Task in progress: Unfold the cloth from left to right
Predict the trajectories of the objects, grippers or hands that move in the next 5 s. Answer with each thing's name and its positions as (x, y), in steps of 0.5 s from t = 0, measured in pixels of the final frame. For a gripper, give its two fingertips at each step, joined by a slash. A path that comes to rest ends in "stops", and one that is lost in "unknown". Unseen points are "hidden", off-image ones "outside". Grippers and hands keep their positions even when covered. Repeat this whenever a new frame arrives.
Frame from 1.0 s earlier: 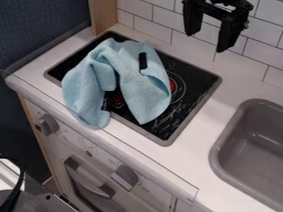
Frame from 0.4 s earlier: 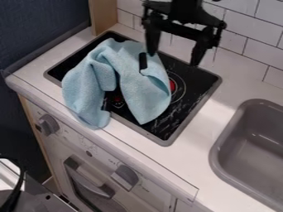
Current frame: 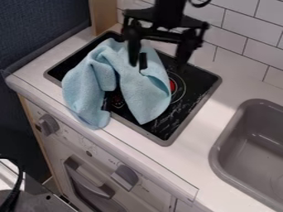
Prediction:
light blue cloth: (116, 82) (116, 82) (116, 82) (123, 85) (147, 96) (172, 107) (179, 111) stops
black robot gripper: (133, 66)/(180, 70) (116, 99)/(148, 88) (127, 102)/(141, 95) (156, 103)/(162, 100) (201, 116)/(208, 113) (247, 130)/(254, 126) (245, 154)/(253, 148) (237, 133)/(269, 121) (204, 105)/(252, 103) (162, 65)/(203, 65) (150, 49)/(186, 51)

